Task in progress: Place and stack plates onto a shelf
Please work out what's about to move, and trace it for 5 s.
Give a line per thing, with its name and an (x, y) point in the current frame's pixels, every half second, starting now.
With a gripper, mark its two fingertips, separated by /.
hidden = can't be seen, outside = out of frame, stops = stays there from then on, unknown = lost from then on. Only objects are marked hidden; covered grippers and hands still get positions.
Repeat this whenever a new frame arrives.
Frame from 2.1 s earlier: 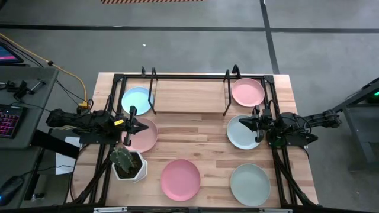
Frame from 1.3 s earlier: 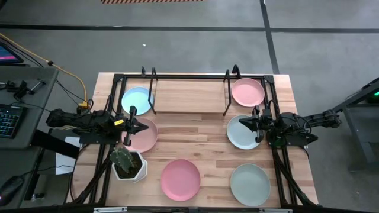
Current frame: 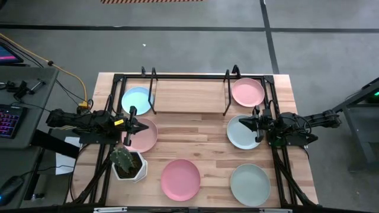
small light pink plate: (248, 92) (248, 92) (248, 92) (248, 92) (248, 92) (248, 93) (247, 93) (248, 89) (249, 83) (231, 73) (213, 76)
robot's right gripper: (239, 121)/(239, 121) (250, 108)/(250, 108) (254, 89)/(257, 88) (252, 100)/(258, 100) (256, 101)/(261, 103) (257, 101)/(262, 103) (258, 101)/(259, 101) (260, 96)/(260, 96) (265, 88)/(265, 88) (267, 65)/(267, 65) (220, 66)/(220, 66)

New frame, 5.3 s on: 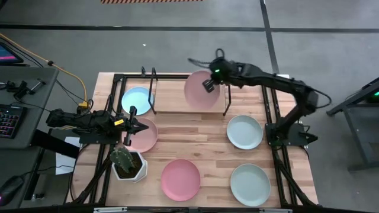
small light pink plate: (202, 91) (205, 91) (207, 92) (208, 91) stops
robot's right gripper: (212, 76)/(212, 76) (214, 77)/(214, 77) (217, 78)/(217, 78) (219, 79)/(220, 78) (218, 80)/(222, 77) (235, 89)/(239, 86) (253, 88)/(253, 88) (241, 89)/(241, 89) (235, 85)/(235, 85) (231, 85)/(231, 85) (228, 86)/(228, 86)

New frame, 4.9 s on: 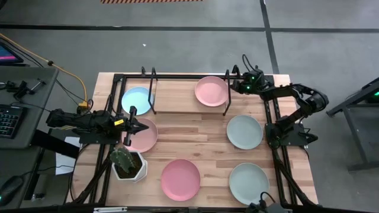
robot's right gripper: (228, 86)/(228, 86) (226, 88)/(226, 88) (225, 93)/(225, 93) (237, 87)/(237, 87) (241, 93)/(241, 93) (227, 104)/(227, 104) (222, 111)/(222, 111) (226, 130)/(227, 126) (229, 141)/(234, 136) (230, 143)/(234, 139) (232, 143)/(232, 143)

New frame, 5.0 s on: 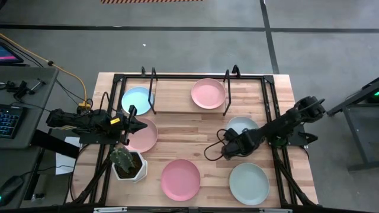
pale grey-blue plate: (243, 133) (217, 137) (193, 130) (181, 105) (176, 103) (174, 99) (173, 96) (173, 94) (172, 93) (172, 97) (171, 99)
robot's right gripper: (231, 144)/(231, 144) (215, 151)/(215, 151) (197, 143)/(197, 143) (185, 121)/(185, 121) (180, 118)/(180, 118) (177, 114)/(177, 114) (174, 111)/(174, 111) (174, 109)/(174, 109) (174, 107)/(174, 107) (174, 109)/(174, 105) (192, 120)/(192, 115)

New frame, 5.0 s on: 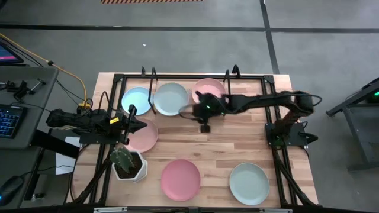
large pink plate: (181, 180) (181, 180) (181, 180) (181, 180) (181, 180) (181, 180) (180, 180) (183, 181) (197, 159) (214, 95) (247, 77)
robot's right gripper: (192, 120)/(192, 115) (208, 126)/(208, 122) (199, 125)/(200, 120) (198, 126)/(199, 122) (199, 132)/(200, 129) (200, 163)/(201, 160) (194, 168)/(196, 165) (193, 166)/(194, 166) (208, 145)/(208, 145) (232, 93)/(232, 93) (271, 72)/(271, 72)

